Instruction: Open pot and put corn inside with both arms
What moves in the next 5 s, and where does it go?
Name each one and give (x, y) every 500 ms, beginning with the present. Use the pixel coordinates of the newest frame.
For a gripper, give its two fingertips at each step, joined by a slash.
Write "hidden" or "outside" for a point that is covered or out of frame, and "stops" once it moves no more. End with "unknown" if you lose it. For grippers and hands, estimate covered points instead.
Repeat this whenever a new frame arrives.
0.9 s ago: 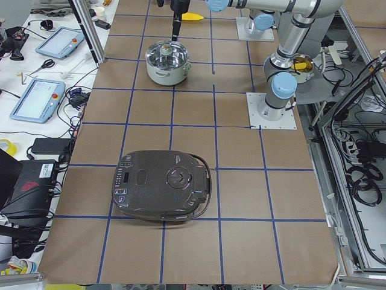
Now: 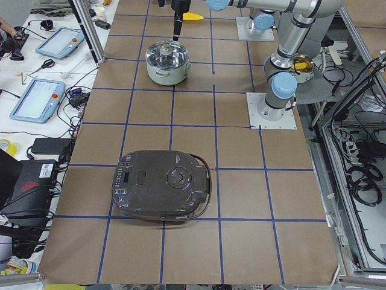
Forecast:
right gripper: (176, 41)/(176, 37) (177, 41)/(178, 37) (179, 41)/(179, 37) (176, 43)/(176, 39) (171, 46)/(171, 41) (166, 49)/(166, 44) (164, 52)/(164, 46) (164, 52)/(165, 47) (165, 51)/(166, 47) (164, 50)/(165, 47) (163, 49)/(163, 45)

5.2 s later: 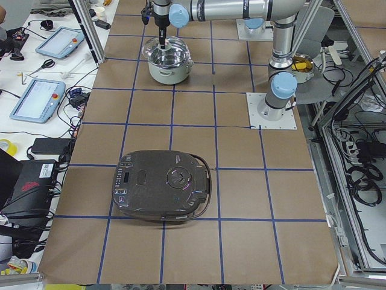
glass pot lid: (165, 50) (163, 78) (163, 103) (167, 116) (171, 127) stops
yellow corn cob: hidden hidden (166, 9) (166, 29) (167, 44) (167, 49) (168, 55) (168, 62) stops
right gripper: (162, 48)/(163, 45) (159, 77)/(160, 73) (159, 101)/(159, 97) (163, 115)/(164, 111) (167, 126)/(167, 121) (166, 123)/(167, 116) (170, 94)/(171, 87) (174, 64)/(175, 58) (179, 51)/(179, 47) (183, 45)/(183, 41) (187, 39)/(188, 35)
left gripper: outside outside (164, 12)/(164, 8) (164, 32)/(164, 27) (165, 47)/(165, 43) (165, 51)/(165, 46) outside outside outside outside outside

